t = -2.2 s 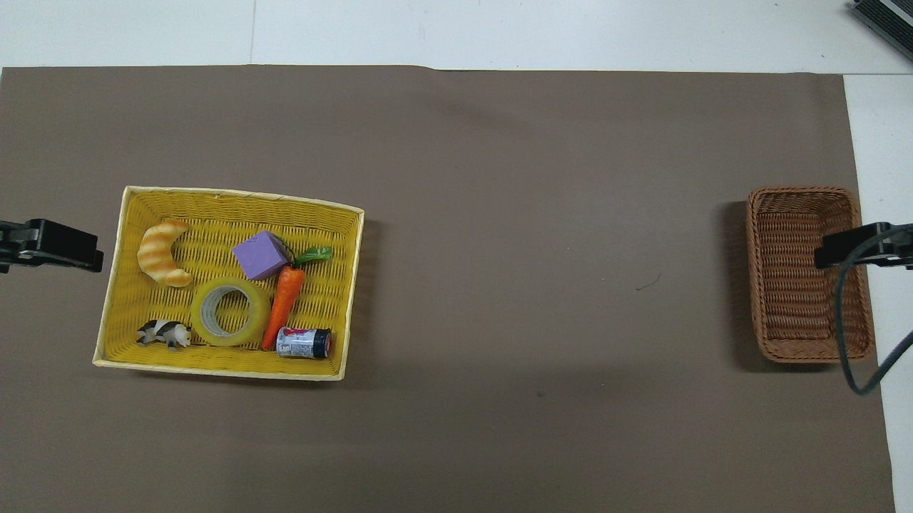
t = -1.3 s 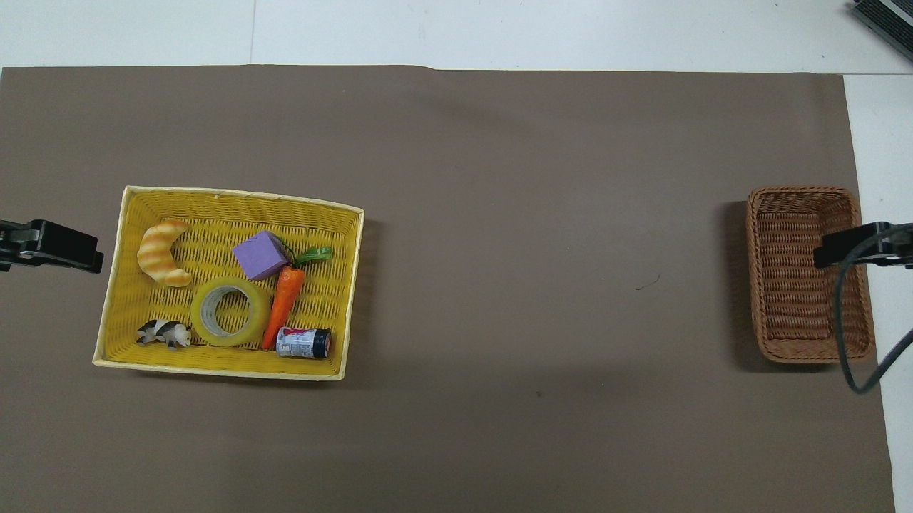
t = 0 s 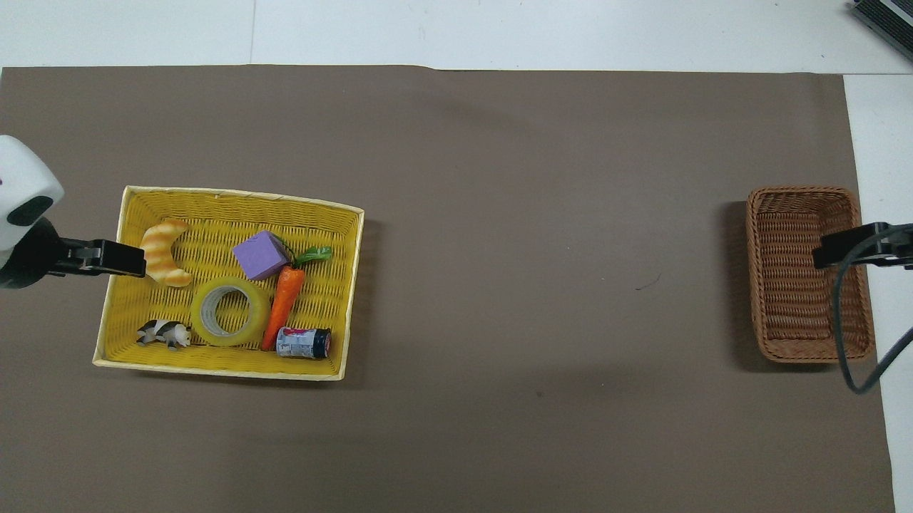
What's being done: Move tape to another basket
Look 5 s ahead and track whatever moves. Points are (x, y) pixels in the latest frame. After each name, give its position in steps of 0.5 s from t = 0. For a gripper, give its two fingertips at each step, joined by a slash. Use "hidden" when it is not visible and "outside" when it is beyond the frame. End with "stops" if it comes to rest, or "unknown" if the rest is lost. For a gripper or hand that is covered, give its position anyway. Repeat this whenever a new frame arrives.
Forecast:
yellow tape roll: (230, 311) (230, 311) (230, 311) (230, 311) (231, 313) (215, 305) (173, 271) (201, 251) (302, 262) (400, 286) (469, 299)
robot's left gripper: (137, 267)/(62, 267) (171, 289)/(103, 289) (205, 309)/(146, 300) (228, 312)/(180, 296) (222, 308)/(208, 303) (202, 294)/(190, 289) (144, 267)/(129, 265) (169, 256)/(153, 258) (280, 272)/(264, 276) (384, 293)/(368, 298) (444, 305)/(428, 309)
robot's right gripper: (904, 259)/(820, 258) (904, 259)/(820, 258) (904, 259)/(820, 258) (904, 259)/(820, 259) (902, 260)/(818, 260) (897, 261)/(814, 260) (884, 257)/(802, 258) (764, 264)/(701, 262) (611, 275)/(558, 259) (530, 288)/(484, 266) (526, 296)/(480, 278)

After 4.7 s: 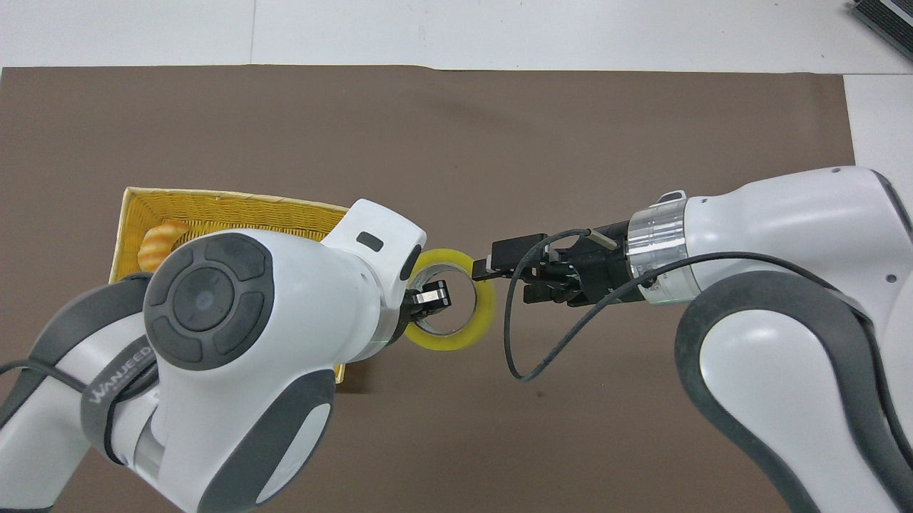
yellow tape roll: (444, 299) (488, 299) (530, 286) (649, 273) (789, 282) (817, 256) (823, 250) (817, 261) (812, 269) stops
robot's left gripper: (418, 306)/(403, 311) (462, 303)/(446, 307) (496, 287)/(456, 297) (408, 236)/(344, 277) (274, 221)/(216, 262) (141, 244)/(68, 262) (77, 269)/outside (104, 254)/(24, 250) (92, 253)/(10, 248) (83, 253)/(1, 249) (83, 253)/(1, 249)
robot's right gripper: (523, 293)/(476, 272) (525, 296)/(484, 282) (536, 293)/(531, 291) (644, 281)/(644, 280) (781, 289)/(781, 289) (824, 254)/(823, 253) (819, 255)/(819, 255) (815, 268)/(814, 268) (810, 273)/(809, 273) (829, 272)/(808, 267) (880, 228)/(848, 226)

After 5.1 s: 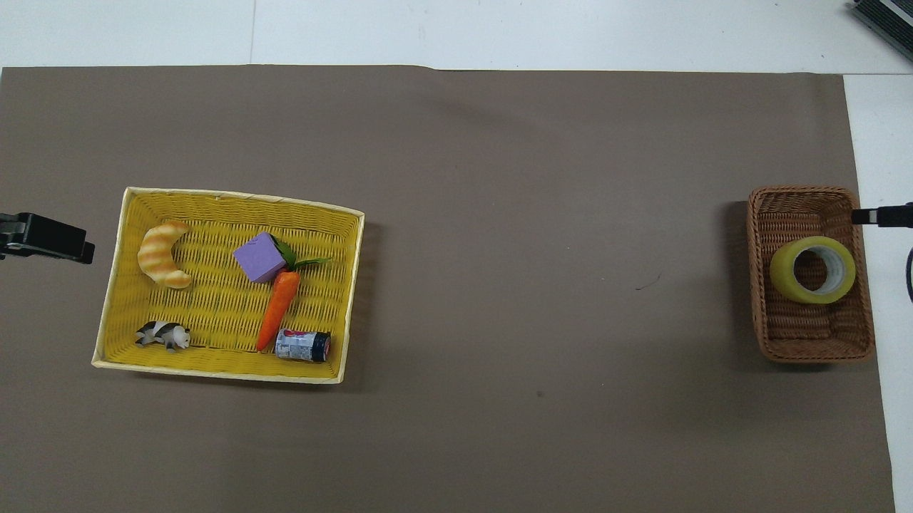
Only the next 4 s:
robot's right gripper: (895, 210)/(855, 214) (886, 183)/(826, 184) (820, 204)/(752, 195) (825, 231)/(752, 219) (876, 259)/(790, 249) (889, 262)/(803, 257) (910, 270)/(820, 265) outside/(835, 267) outside/(829, 268)

